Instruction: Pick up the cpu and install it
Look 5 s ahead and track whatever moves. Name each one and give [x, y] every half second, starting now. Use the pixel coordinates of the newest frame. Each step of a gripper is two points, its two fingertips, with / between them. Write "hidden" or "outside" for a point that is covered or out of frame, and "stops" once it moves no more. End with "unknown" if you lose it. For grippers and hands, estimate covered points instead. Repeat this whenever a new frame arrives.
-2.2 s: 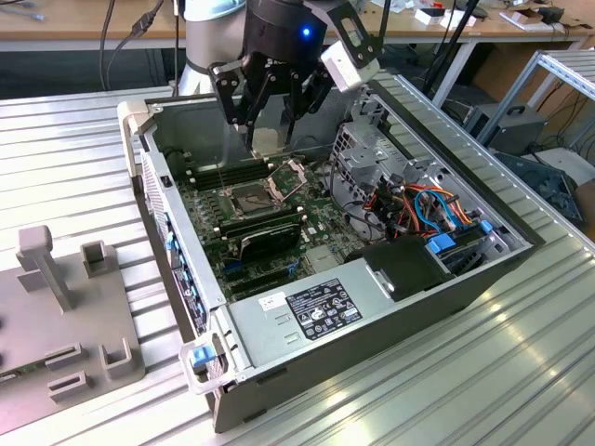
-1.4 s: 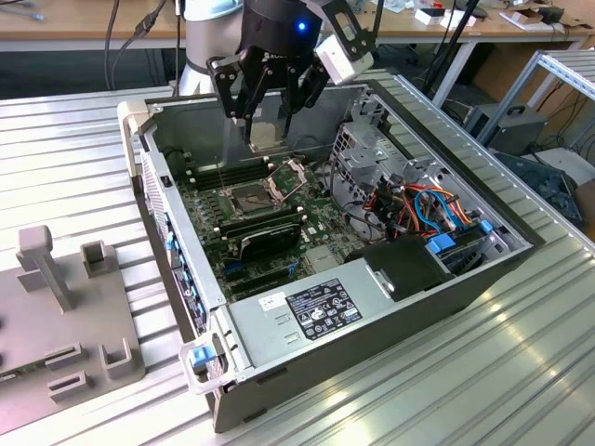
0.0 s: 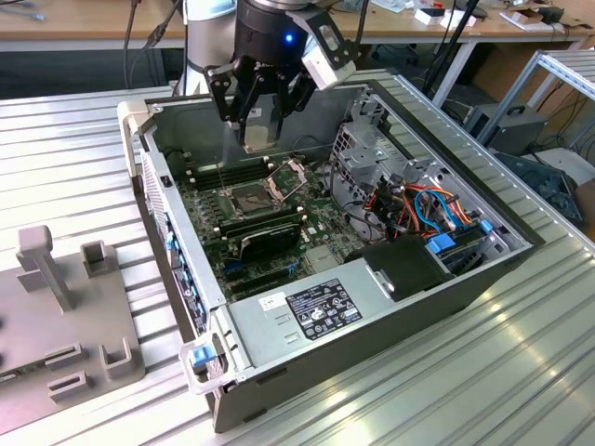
square silver CPU: [258, 139] [258, 144] [257, 147] [261, 148] [265, 149] stops
gripper: [271, 137]/[241, 142] [270, 141]/[240, 146] [269, 144]/[239, 149] [273, 144]/[244, 150] [278, 145]/[250, 150] stops

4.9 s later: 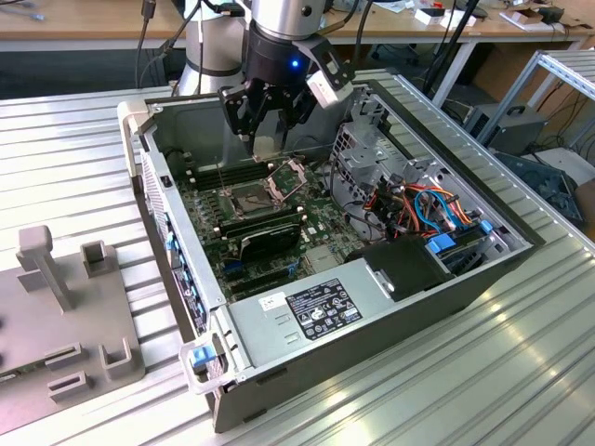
gripper: [277, 145]/[250, 150] [277, 145]/[250, 150] [277, 146]/[250, 150] [278, 147]/[249, 150] [278, 149]/[249, 150] [279, 150]/[249, 150] [279, 152]/[249, 150] [279, 154]/[250, 150] [279, 156]/[250, 149] stops

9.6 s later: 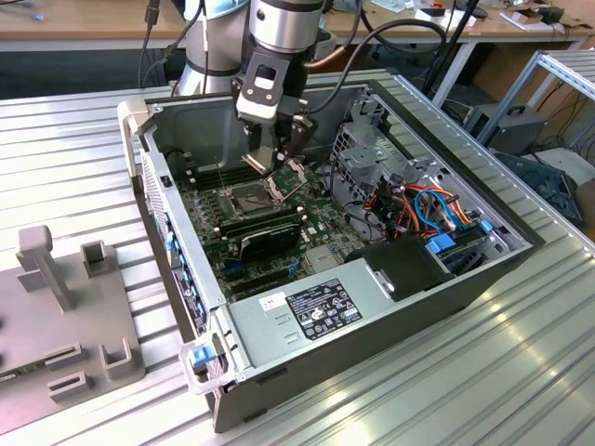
gripper: [275, 167]/[255, 150] [274, 168]/[256, 151] [273, 169]/[257, 151] [272, 170]/[257, 152] [272, 170]/[257, 152] [271, 172]/[257, 154] [270, 175]/[258, 156] [269, 176]/[257, 157] stops

